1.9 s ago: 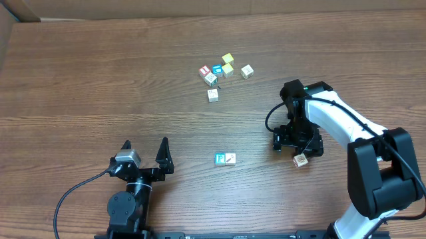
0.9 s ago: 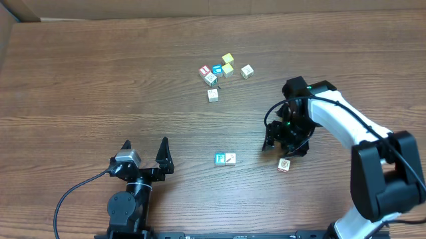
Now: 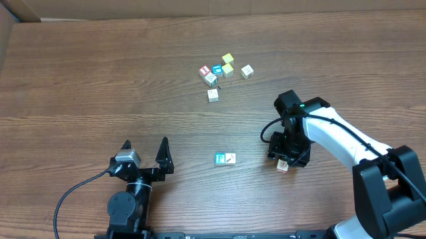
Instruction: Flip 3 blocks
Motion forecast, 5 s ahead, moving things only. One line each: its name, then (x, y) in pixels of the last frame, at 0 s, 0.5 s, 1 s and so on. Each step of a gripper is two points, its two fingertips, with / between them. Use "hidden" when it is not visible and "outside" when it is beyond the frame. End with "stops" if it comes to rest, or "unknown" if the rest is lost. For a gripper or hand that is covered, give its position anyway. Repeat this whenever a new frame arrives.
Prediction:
white block with round picture: (283, 166) (280, 166) (278, 166) (276, 165) (270, 164) (262, 164) (260, 165) (254, 164) (248, 162) stops
robot's right gripper: (271, 160)/(288, 165) (268, 158)/(285, 163) (268, 162)/(286, 167) (267, 161)/(280, 165) (261, 158)/(272, 162) (258, 158)/(267, 162) (257, 159)/(265, 162) (250, 157)/(256, 160) (242, 155)/(252, 159) (240, 152)/(255, 156) (246, 152)/(274, 156)

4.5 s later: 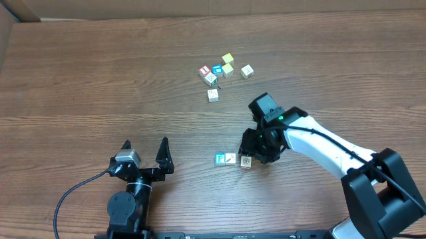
robot's right gripper: (240, 152)/(255, 156) (246, 152)/(274, 156) (267, 153)/(267, 153) (265, 158)/(265, 158) (254, 165)/(254, 165) (252, 162)/(252, 162) (250, 162)/(250, 162) (248, 160)/(248, 160) (248, 161)/(249, 161) (250, 159)/(250, 159) (244, 178)/(244, 178)

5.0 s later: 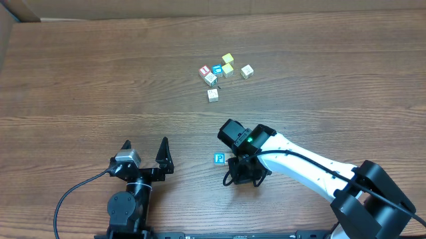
robot's right gripper: (244, 178)/(244, 178) (244, 175)/(244, 175) (243, 174)/(243, 174) (242, 173)/(242, 173) (242, 173)/(242, 173) (243, 171)/(243, 171) (245, 168)/(245, 168) (245, 170)/(245, 170) (242, 170)/(242, 170) stops

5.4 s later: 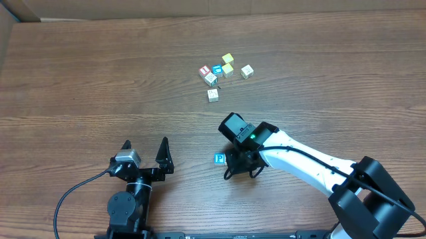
robot's right gripper: (238, 166)/(238, 166) (233, 159)/(233, 159) (245, 137)/(245, 137) (251, 150)/(251, 150) (248, 156)/(248, 156) (247, 157)/(247, 157) (259, 144)/(259, 144) (259, 140)/(261, 140) (259, 140)/(262, 140) (259, 140)/(262, 141) (254, 140)/(265, 142)

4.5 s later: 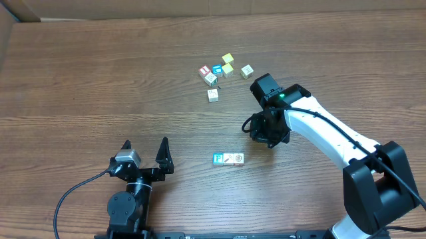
robot's left gripper: (131, 142)/(163, 139) (131, 142)/(163, 139) (128, 139)/(161, 137) (127, 133)/(164, 137) (131, 91)/(171, 95) (170, 131)/(170, 131) (186, 153)/(186, 153) (197, 151)/(197, 151) (199, 154)/(200, 154) (200, 157)/(200, 157) (206, 155)/(206, 155)
robot's right gripper: (259, 140)/(262, 141) (254, 140)/(265, 142) (256, 139)/(259, 139) (266, 127)/(266, 127) (270, 123)/(270, 123) (270, 145)/(270, 145) (262, 150)/(262, 150) (254, 149)/(254, 149) (254, 153)/(254, 153) (250, 155)/(250, 155) (249, 156)/(249, 156)

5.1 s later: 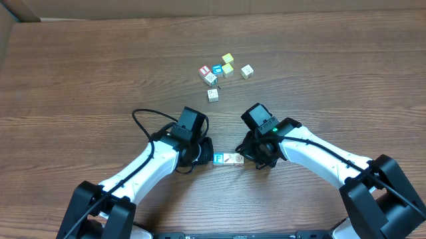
white block with round picture: (239, 159) (238, 159) (238, 159) (238, 159) (238, 159) (237, 157) (236, 154) (234, 154) (232, 155) stops
white block with hammer picture: (228, 159) (228, 159) (228, 159) (228, 159) (228, 159) (227, 157) (225, 153) (225, 149) stops
blue letter P block: (218, 159) (218, 159) (218, 159) (218, 159) (218, 159) (216, 157) (215, 153) (216, 145) stops
robot's left gripper: (208, 156)/(208, 156) (208, 160)/(208, 160) (208, 160)/(208, 160) (209, 162)/(209, 162) (210, 160)/(210, 160) (210, 159)/(210, 159) (208, 153)/(208, 153) (209, 143)/(209, 143) (208, 138)/(208, 138) stops
robot's right gripper: (249, 156)/(249, 156) (247, 159)/(247, 159) (246, 157)/(246, 157) (246, 157)/(246, 157) (246, 157)/(246, 157) (245, 157)/(245, 157) (242, 152)/(242, 152) (242, 154)/(242, 154) (238, 156)/(239, 157) (237, 157)/(239, 160) (237, 158)/(240, 161)

